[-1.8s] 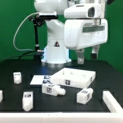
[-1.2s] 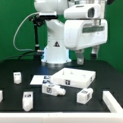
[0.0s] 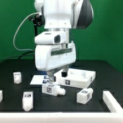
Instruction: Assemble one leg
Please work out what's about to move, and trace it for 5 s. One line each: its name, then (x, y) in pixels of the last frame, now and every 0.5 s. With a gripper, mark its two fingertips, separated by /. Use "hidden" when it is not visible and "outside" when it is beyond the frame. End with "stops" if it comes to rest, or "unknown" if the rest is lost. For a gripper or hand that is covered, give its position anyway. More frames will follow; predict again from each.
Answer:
white table leg with tags: (53, 90) (53, 90) (53, 90) (53, 90) (32, 86) (30, 85) stops
gripper: (53, 81)/(63, 77) (53, 83)/(63, 78) (47, 94)/(57, 89) (50, 92)/(54, 90) (28, 87)/(33, 85) (27, 87)/(32, 85) (24, 89)/(35, 85) (42, 80)/(59, 78) (64, 85)/(82, 84) (67, 85)/(86, 85) (74, 96)/(93, 96)

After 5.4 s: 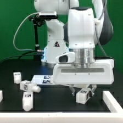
white table leg with tags: (84, 96) (95, 88) (108, 80) (104, 84) (103, 86) stops
gripper: (77, 97)/(90, 97) (102, 80)/(109, 80) (105, 81)/(112, 80) (101, 87)/(108, 87) (97, 85)/(111, 85) (88, 69)/(105, 67) (81, 74)/(97, 72) (67, 68)/(83, 66) (66, 74)/(79, 73) (66, 78)/(78, 76) (71, 83)/(79, 80)

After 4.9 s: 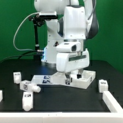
white square tabletop: (74, 78) (74, 78) (73, 78) (73, 80) (75, 72) (76, 71) (75, 72) (75, 76) (77, 83) (80, 94) (82, 97)
gripper: (70, 82)/(79, 79) (67, 84)/(76, 81) (62, 87)/(69, 84) (65, 86)/(66, 85) (63, 78)/(64, 78) (60, 74)/(62, 74) (55, 73)/(56, 73) (52, 77)/(54, 77) (51, 85)/(53, 85) (55, 93)/(56, 93) (55, 100)/(57, 100)

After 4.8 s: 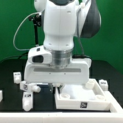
white square tabletop: (81, 94) (83, 102) stops
gripper: (55, 94)/(56, 94) (56, 104)/(58, 104) (56, 104)/(57, 104) (53, 93)/(72, 94) (67, 79)/(86, 79) (90, 72)/(109, 73) (89, 74)/(107, 77) (94, 76)/(112, 79) (99, 83)/(116, 86) (98, 84)/(115, 87) (99, 84)/(115, 88)

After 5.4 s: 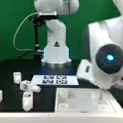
white table leg with tags: (103, 86) (98, 75) (101, 70) (102, 78) (104, 85) (105, 88) (105, 89) (105, 93) (106, 95) stops
gripper: (100, 82)/(108, 84) (95, 73)/(104, 75) (97, 70)/(106, 70) (105, 61)/(116, 61) (96, 79)/(107, 78) (99, 81)/(110, 80) (99, 81)/(109, 80) (99, 86)/(109, 85) (101, 88)/(111, 87) (97, 88)/(115, 87) (96, 86)/(121, 84)

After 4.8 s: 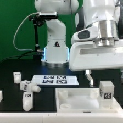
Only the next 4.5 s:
gripper: (96, 86)/(120, 85) (96, 89)/(119, 87) (98, 90)/(117, 90) (103, 89)/(113, 90) (104, 90)/(111, 93) (101, 89)/(115, 93) (98, 90)/(121, 92) (99, 92)/(119, 91) (101, 92)/(112, 92) (100, 91)/(107, 94)

